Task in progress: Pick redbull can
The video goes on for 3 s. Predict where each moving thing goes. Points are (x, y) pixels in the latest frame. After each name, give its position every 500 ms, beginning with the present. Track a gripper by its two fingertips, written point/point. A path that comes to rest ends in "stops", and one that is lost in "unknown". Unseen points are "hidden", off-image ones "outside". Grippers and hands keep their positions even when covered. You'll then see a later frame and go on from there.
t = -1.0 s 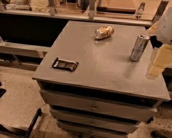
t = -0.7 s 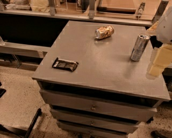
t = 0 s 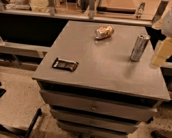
silver Red Bull can: (140, 47) (140, 47) (140, 47) (140, 47) (140, 47) (140, 44) (137, 42)
robot gripper: (153, 67)/(153, 27) (152, 56)/(157, 20) (147, 49)/(158, 18) (141, 49)/(146, 34) (139, 46)/(141, 40) (140, 43)/(142, 38) (138, 40)/(140, 35)

